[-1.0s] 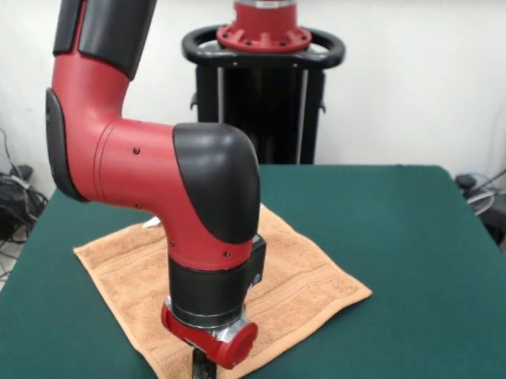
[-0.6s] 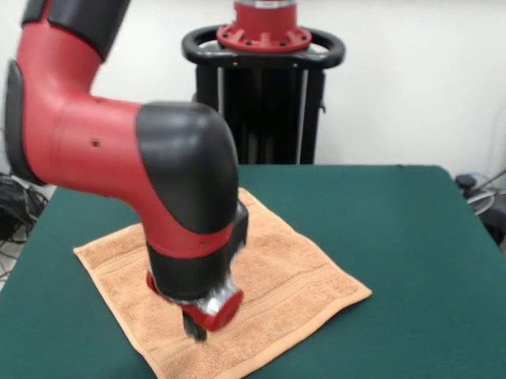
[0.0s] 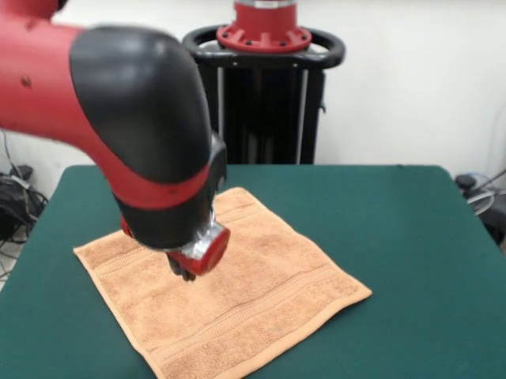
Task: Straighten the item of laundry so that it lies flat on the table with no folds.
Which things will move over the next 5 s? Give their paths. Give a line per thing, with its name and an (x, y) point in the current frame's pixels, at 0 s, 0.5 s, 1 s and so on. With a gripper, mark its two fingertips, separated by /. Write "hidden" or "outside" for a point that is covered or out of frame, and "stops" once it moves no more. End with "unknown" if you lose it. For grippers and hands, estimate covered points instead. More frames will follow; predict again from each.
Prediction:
gripper: (188, 275)/(188, 275) (177, 253)/(177, 253) (167, 307)/(167, 307) (183, 353)/(183, 353) (201, 370)/(201, 370) outside outside outside (227, 362)/(227, 362) (226, 309)/(226, 309) (260, 255)/(260, 255)

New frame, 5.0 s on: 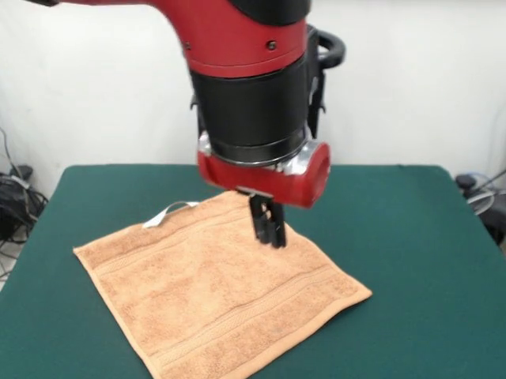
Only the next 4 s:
gripper: (275, 241)/(275, 241) (300, 218)/(300, 218) (309, 246)/(309, 246) (322, 275)/(322, 275) (331, 287)/(331, 287) (331, 296)/(331, 296) (332, 307)/(332, 307) (333, 314)/(333, 314) (335, 320)/(335, 320)

